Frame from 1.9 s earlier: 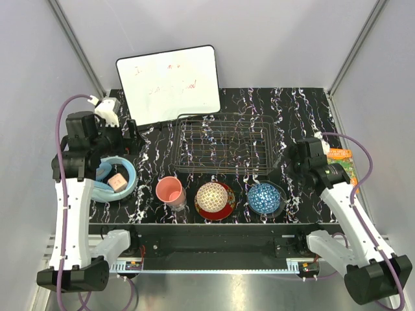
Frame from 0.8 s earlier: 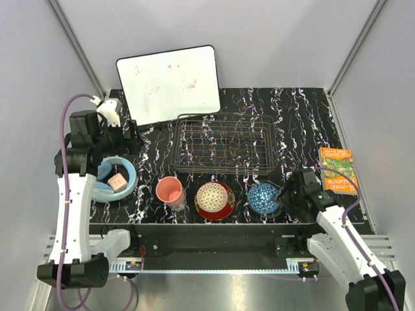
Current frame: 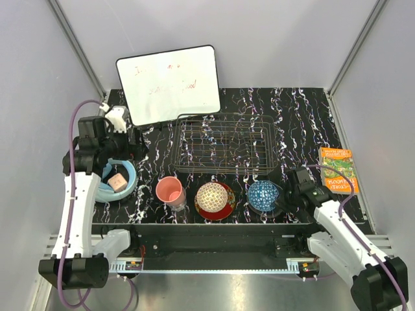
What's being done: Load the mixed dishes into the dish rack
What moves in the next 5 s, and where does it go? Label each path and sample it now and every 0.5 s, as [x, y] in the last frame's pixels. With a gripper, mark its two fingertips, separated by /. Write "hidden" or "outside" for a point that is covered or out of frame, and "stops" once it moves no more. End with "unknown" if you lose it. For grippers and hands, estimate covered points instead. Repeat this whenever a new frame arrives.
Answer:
blue patterned bowl: [263, 196] [270, 157] [261, 138] [258, 136] stops
beige patterned bowl: [211, 197] [211, 197] [211, 197] [211, 197] [211, 197] [211, 197] hidden hidden [211, 197] hidden [245, 137]
left gripper: [137, 128]/[145, 154] [148, 119]/[153, 145] [156, 125]/[155, 151] [173, 138]/[165, 160] [192, 154]/[178, 171] [214, 180]/[196, 192] [224, 204]/[206, 213] [230, 216]/[213, 224] [227, 212]/[216, 219] [226, 206]/[219, 210] [244, 159]/[239, 164]
right gripper: [276, 199]/[278, 203] [283, 159]/[285, 164] [257, 137]/[256, 141] [249, 133]/[246, 137] [249, 134]/[245, 138] [254, 125]/[251, 132] [261, 122]/[264, 136] [267, 124]/[274, 143] [278, 134]/[283, 155] [285, 141]/[289, 161] [295, 145]/[296, 164]

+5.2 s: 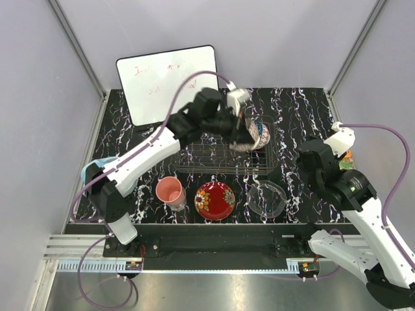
beige patterned bowl: [245, 137] [264, 142] [260, 151] [259, 156] stops
clear glass plate: [267, 199] [267, 199] [267, 199] [267, 199] [267, 199] [267, 199] [267, 199] [267, 199] [267, 199] [263, 195] [260, 192]
left gripper: [253, 139]/[248, 143] [268, 135]/[263, 139] [265, 142]/[261, 146] [264, 151]/[260, 155] [265, 148]/[259, 157] [248, 133]/[253, 146] [202, 115]/[210, 136] [194, 119]/[202, 139] [191, 119]/[199, 141] [188, 112]/[197, 134] [184, 113]/[193, 135]
right gripper: [300, 146]/[298, 166] [300, 148]/[298, 167] [298, 146]/[296, 165] [301, 149]/[297, 167] [295, 153]/[292, 172] [271, 171]/[278, 193] [271, 182]/[275, 205] [267, 185]/[271, 205] [265, 188]/[270, 203] [265, 191]/[268, 199] [266, 192]/[268, 198]

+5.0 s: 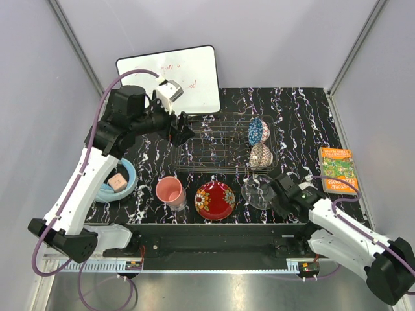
clear glass plate: [260, 192] [241, 195] [226, 176] [224, 127] [231, 115] [236, 124] [235, 129] [235, 132] [235, 135] stops
left gripper: [184, 113]/[193, 135] [184, 114]/[193, 135] [183, 115]/[190, 136] [179, 118]/[182, 138] [173, 111]/[177, 133] [174, 110]/[178, 132] [176, 110]/[180, 132] [176, 111]/[180, 133] [176, 112]/[180, 133] [184, 133]/[184, 152] [207, 186]/[195, 198]
right gripper: [267, 192]/[268, 198] [257, 193]/[258, 198] [240, 177]/[242, 181] [230, 134]/[234, 133] [239, 120]/[244, 120] [245, 123]/[249, 123] [241, 130]/[246, 129] [240, 132]/[245, 131] [242, 131]/[253, 128] [254, 124]/[268, 124] [269, 131]/[271, 144]

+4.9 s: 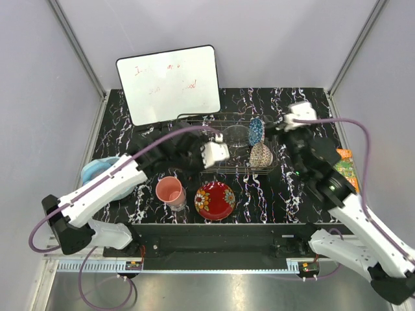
red floral plate: [215, 201] [215, 201] [215, 201] [215, 201] [215, 201] [214, 201] [209, 203] [213, 206] [221, 203] [228, 209] [236, 214]
left gripper: [198, 171]/[192, 189] [227, 222]/[202, 222] [233, 212]/[209, 217] [201, 159]/[183, 174] [189, 152]/[173, 169] [184, 150]/[170, 167] [182, 150]/[169, 166] [182, 148]/[169, 165] [182, 144]/[168, 162] [183, 148]/[170, 166] [183, 147]/[169, 166]
right gripper: [265, 123]/[268, 134] [279, 151]/[277, 170] [272, 155]/[272, 175] [249, 187]/[261, 201] [230, 197]/[238, 205] [225, 200]/[233, 207] [226, 206]/[231, 210] [230, 204]/[233, 208] [237, 195]/[242, 201] [245, 193]/[249, 199] [249, 198]/[256, 202]

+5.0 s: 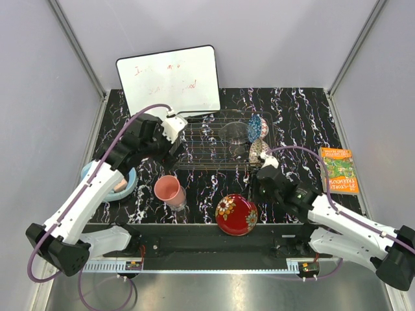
red floral plate: [236, 214] [236, 214] [236, 214] [234, 213] [225, 206] [228, 198] [217, 180] [217, 156] [225, 149] hidden hidden
left gripper: [183, 148]/[169, 167] [182, 141]/[167, 162] [180, 137]/[165, 158] [180, 138]/[165, 159] [179, 138]/[165, 159] [178, 138]/[163, 159] [169, 132]/[159, 156] [164, 128]/[156, 154] stops
right gripper: [248, 198]/[255, 201] [251, 205]/[263, 211] [247, 218]/[257, 223] [240, 218]/[248, 225] [235, 212]/[240, 217] [240, 205]/[243, 210] [230, 181]/[233, 186] [224, 159]/[228, 161] [227, 153]/[233, 154] [235, 148]/[240, 148] [238, 147]/[243, 148]

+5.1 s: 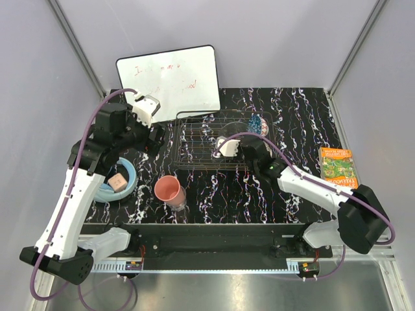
left gripper: [161, 128]/[153, 155] [161, 128]/[153, 155] [161, 128]/[153, 155] [161, 128]/[153, 155] [161, 128]/[153, 155] [161, 129]/[153, 156] [164, 136]/[155, 161] [166, 150]/[156, 173] [165, 166]/[153, 183] [163, 183]/[158, 183] [163, 175]/[159, 176]
right gripper: [239, 147]/[244, 148] [239, 148]/[244, 149] [238, 155]/[243, 155] [238, 159]/[243, 159] [238, 158]/[244, 158] [237, 156]/[244, 156] [241, 157]/[254, 155] [249, 156]/[257, 172] [245, 159]/[255, 173] stops

